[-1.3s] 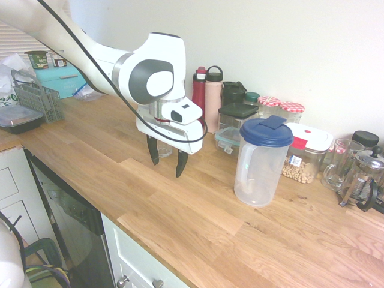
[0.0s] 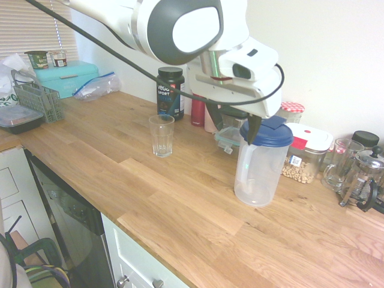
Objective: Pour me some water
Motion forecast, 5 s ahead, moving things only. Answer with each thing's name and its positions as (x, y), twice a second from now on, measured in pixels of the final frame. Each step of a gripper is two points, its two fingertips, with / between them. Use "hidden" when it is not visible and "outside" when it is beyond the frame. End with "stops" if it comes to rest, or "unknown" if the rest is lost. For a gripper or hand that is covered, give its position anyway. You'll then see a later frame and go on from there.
clear plastic pitcher with blue lid: (262, 161) (263, 160) (264, 159) (263, 157) (259, 155) (234, 133) (204, 113) (182, 109) (193, 122) (191, 120) (190, 118)
gripper: (249, 139)/(221, 127) (258, 159)/(231, 145) (262, 163)/(237, 151) (252, 156)/(239, 150) (245, 155)/(240, 153) (232, 136)/(229, 136) (191, 98)/(189, 98) (187, 90)/(185, 90) (196, 98)/(194, 99) (188, 94)/(186, 95) (189, 93)/(188, 93)

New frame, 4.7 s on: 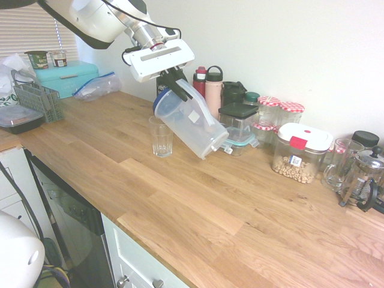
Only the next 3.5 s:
clear plastic pitcher with blue lid: (190, 120) (190, 115) (177, 84) (212, 96) (242, 129) (268, 153) (271, 157) (268, 159)
gripper: (188, 94)/(187, 95) (188, 89)/(186, 89) (181, 62)/(178, 62) (214, 76)/(212, 76) (235, 127)/(232, 127) (252, 150)/(250, 149) (250, 156)/(248, 155) (247, 158)/(246, 157)

